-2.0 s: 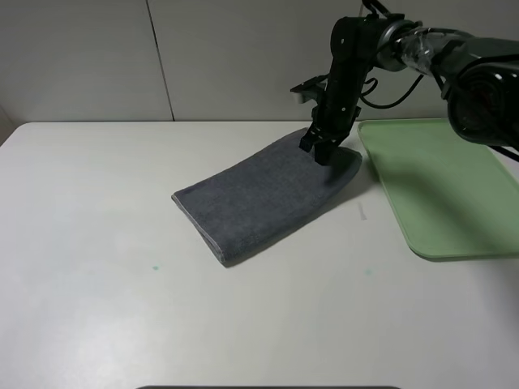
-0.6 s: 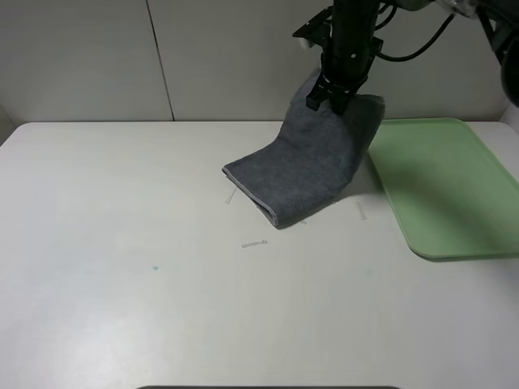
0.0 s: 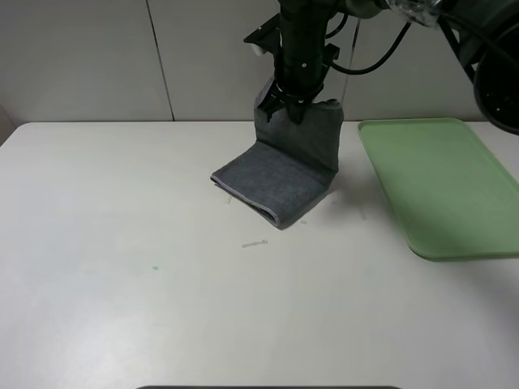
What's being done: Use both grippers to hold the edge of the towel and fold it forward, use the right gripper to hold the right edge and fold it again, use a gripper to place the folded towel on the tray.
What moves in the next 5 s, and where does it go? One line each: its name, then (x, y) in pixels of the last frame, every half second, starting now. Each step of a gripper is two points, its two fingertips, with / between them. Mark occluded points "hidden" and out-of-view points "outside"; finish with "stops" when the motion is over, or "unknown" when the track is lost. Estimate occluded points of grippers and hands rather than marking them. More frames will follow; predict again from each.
gray towel with orange patches: (284, 162) (271, 168) (266, 172) (264, 172) (262, 171) (259, 177) (256, 184) stops
right gripper: (294, 123)/(299, 121) (270, 137)/(275, 135) (259, 146)/(264, 143) (257, 147)/(262, 144) (255, 148)/(262, 144) (247, 159)/(264, 139) (240, 169)/(265, 133) (240, 171)/(263, 134) (248, 161)/(270, 126) (260, 167)/(280, 134) (268, 174)/(287, 142)

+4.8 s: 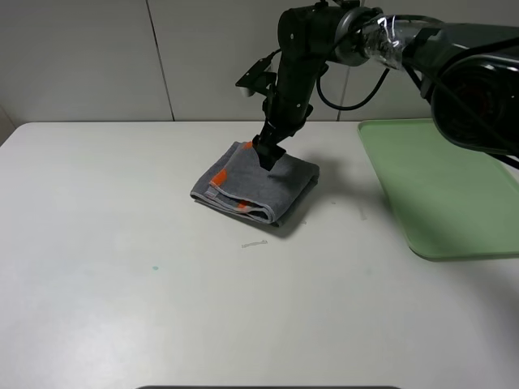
gray towel with orange patches: (256, 184) (256, 184) (257, 183) (258, 182) (260, 181) (270, 176) (300, 167) (332, 157) (365, 148) (404, 147) (436, 148)
right gripper: (268, 171)/(286, 138) (269, 179)/(288, 148) (271, 181)/(287, 157) (275, 178)/(283, 169) (278, 175)/(284, 171) (287, 167)/(292, 164) (316, 155)/(321, 152) (347, 142)/(352, 140) (379, 131)/(384, 129) (419, 131)/(424, 129) (451, 133)/(456, 131)

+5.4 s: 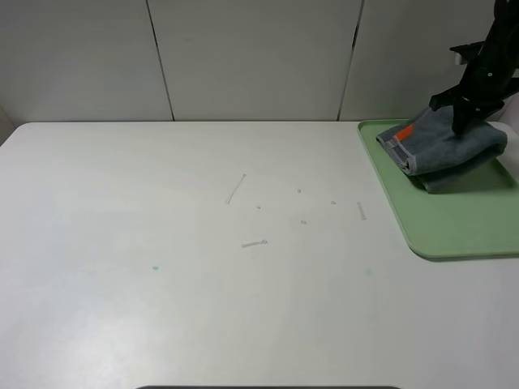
right gripper: (457, 135)/(462, 132) (434, 137)/(484, 128) (450, 132)/(497, 125) (466, 128)/(509, 122) (488, 140)/(517, 136) outside outside outside outside outside outside

